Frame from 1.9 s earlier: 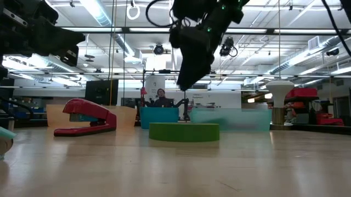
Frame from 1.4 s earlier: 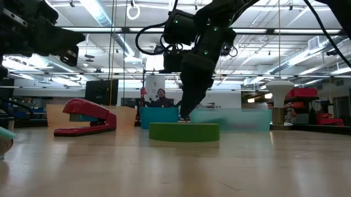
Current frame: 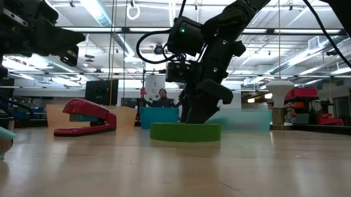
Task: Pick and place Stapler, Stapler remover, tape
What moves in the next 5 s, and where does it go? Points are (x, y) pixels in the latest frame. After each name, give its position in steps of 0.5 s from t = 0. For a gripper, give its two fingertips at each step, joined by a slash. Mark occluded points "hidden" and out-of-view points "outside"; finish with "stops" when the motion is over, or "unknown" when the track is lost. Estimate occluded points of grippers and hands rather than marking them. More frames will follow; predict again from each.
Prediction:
green tape roll: (185, 132) (185, 131) (179, 116) (178, 90) (202, 90) (231, 101) (232, 105) (232, 108) (232, 113) stops
robot's right gripper: (186, 135)/(182, 133) (183, 133)/(181, 132) (174, 124)/(174, 123) (179, 94)/(181, 95) (205, 93)/(208, 94) (236, 99)/(239, 98) (243, 109)/(246, 107) (235, 107)/(239, 105) (232, 108)/(241, 105) (220, 84)/(228, 84) (212, 77)/(217, 80)

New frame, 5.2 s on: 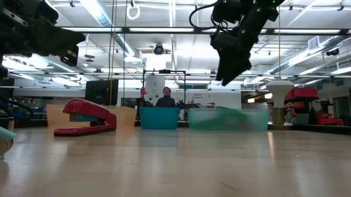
robot's right gripper: (217, 81)/(223, 85) (254, 91)/(258, 97) (283, 97)/(286, 102) (295, 81)/(301, 88) (291, 80)/(285, 85) (304, 63)/(274, 65) outside/(318, 62) outside/(326, 45) outside/(308, 42) outside/(304, 58) outside/(343, 73)

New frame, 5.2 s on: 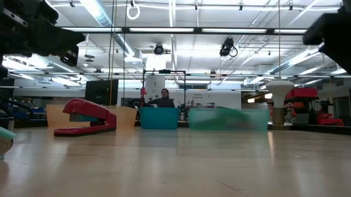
pink and white stapler: hidden hidden hidden hidden hidden hidden hidden (337, 68) (304, 66) (248, 61) (200, 60)
robot's right gripper: outside outside outside outside outside outside outside outside (280, 67)/(261, 62) (258, 75)/(243, 70) (210, 72)/(203, 70)

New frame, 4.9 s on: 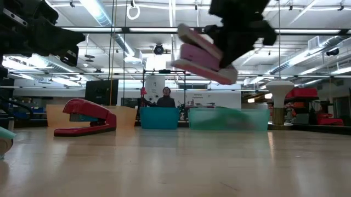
pink and white stapler: (203, 57) (186, 71) (170, 84) (167, 87) (163, 91) (163, 99) (164, 109) (159, 101) (153, 92) (156, 95) (172, 115)
robot's right gripper: (220, 68)/(212, 66) (190, 89)/(187, 87) (183, 90)/(181, 88) (181, 93)/(179, 93) (178, 91)/(178, 91) (176, 107)/(176, 105) (175, 114)/(175, 112) (173, 114)/(174, 111) (168, 103)/(169, 102) (162, 94)/(164, 93) (185, 120)/(185, 118)

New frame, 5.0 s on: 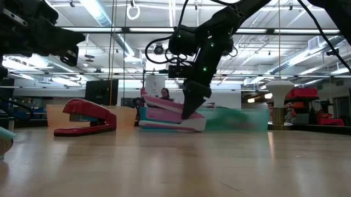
robot's left gripper: (81, 36)/(81, 36) (81, 36)/(81, 36) (81, 36)/(81, 36) (81, 36)/(81, 36) (81, 36)/(81, 36) (79, 10)/(79, 9) (81, 3)/outside (96, 9)/outside (100, 7)/outside (84, 20)/outside (55, 25)/(13, 0)
robot's right gripper: (185, 120)/(185, 118) (187, 123)/(187, 120) (180, 85)/(181, 85) (182, 60)/(183, 61) (193, 52)/(195, 57) (193, 44)/(195, 53) (191, 43)/(195, 52) (192, 44)/(194, 52) (197, 31)/(198, 40) (206, 18)/(207, 26) (209, 22)/(210, 29)

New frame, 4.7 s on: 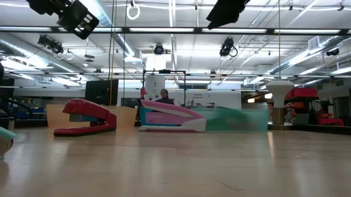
robot's left gripper: (73, 20)/outside (27, 24)/outside outside outside outside outside outside outside outside outside outside

